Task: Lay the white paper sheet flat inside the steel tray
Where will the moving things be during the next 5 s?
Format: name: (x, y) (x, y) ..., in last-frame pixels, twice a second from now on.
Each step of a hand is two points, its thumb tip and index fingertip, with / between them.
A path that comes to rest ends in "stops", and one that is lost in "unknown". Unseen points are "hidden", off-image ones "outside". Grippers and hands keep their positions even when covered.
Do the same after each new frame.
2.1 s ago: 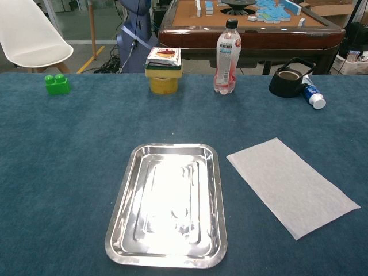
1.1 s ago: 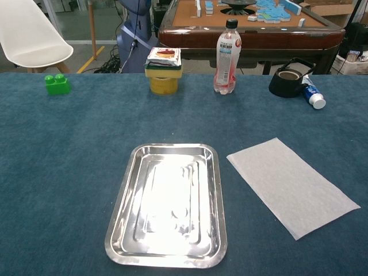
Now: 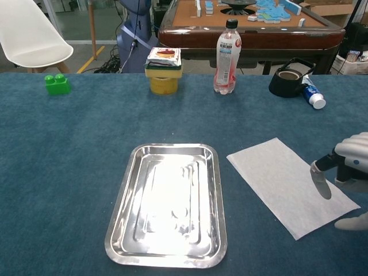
white paper sheet: (290, 186) (290, 186) (290, 186) (290, 186) (288, 182) (286, 175) (284, 164) (281, 149) (275, 138) (258, 132) (229, 135)
five-fingered robot hand: (336, 225)/(328, 198) (329, 231)/(316, 203) (320, 234)/(301, 203) (312, 234)/(293, 203) (306, 229)/(290, 200) (299, 215)/(289, 197) (298, 189)/(290, 186) (297, 158)/(294, 158) (274, 134)/(272, 136) (241, 120)/(241, 121) (212, 121)/(213, 122)

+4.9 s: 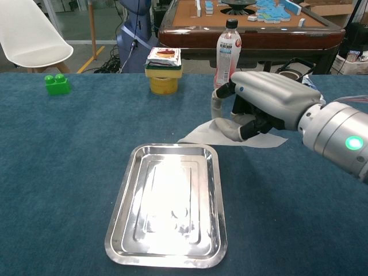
white paper sheet: (234, 135) (209, 141) (180, 153) (178, 159) (179, 165) (178, 183) (174, 204) stops
five-fingered robot hand: (217, 120)/(217, 122) (198, 125)/(199, 127) (184, 132)/(185, 134) (185, 143)/(186, 145) (191, 150)/(190, 151) (195, 167)/(195, 150) (202, 165)/(198, 140) (208, 124)/(203, 131) (195, 121)/(190, 141) (177, 140)/(167, 153) (167, 148)/(159, 161)

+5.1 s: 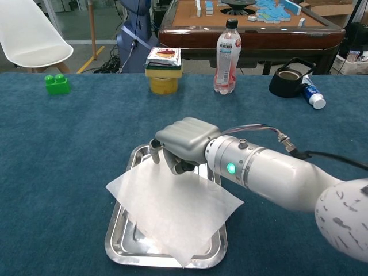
white paper sheet: (174, 204) (175, 204) (178, 203) (183, 202) (186, 201) (185, 202) (183, 201) (182, 200) (182, 201) (180, 203) (174, 202)
five-fingered robot hand: (165, 150)/(157, 163) (167, 151)/(160, 164) (173, 151)/(166, 164) (181, 149)/(175, 162) (190, 147)/(184, 160) (192, 147)/(187, 161) (194, 144)/(190, 158) (196, 142)/(191, 156) (200, 143)/(196, 157) (203, 145)/(198, 160) (199, 146)/(193, 162)

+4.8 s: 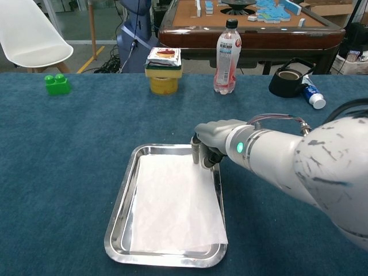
five-fingered robot hand: (201, 147)/(196, 163) (195, 145)/(189, 160) (195, 133)/(187, 153) (200, 151)/(189, 175) (206, 175)/(202, 206) (216, 189)/(218, 221) (216, 200)/(220, 233) (217, 205)/(214, 233) (211, 209)/(208, 237) (208, 213)/(205, 241) (205, 215)/(202, 242)

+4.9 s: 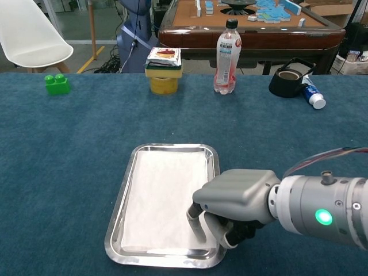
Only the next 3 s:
five-fingered robot hand: (206, 214)/(204, 242) (199, 216)/(194, 244) (205, 196)/(196, 223) (242, 178)/(232, 175) (331, 155)/(313, 126) outside outside

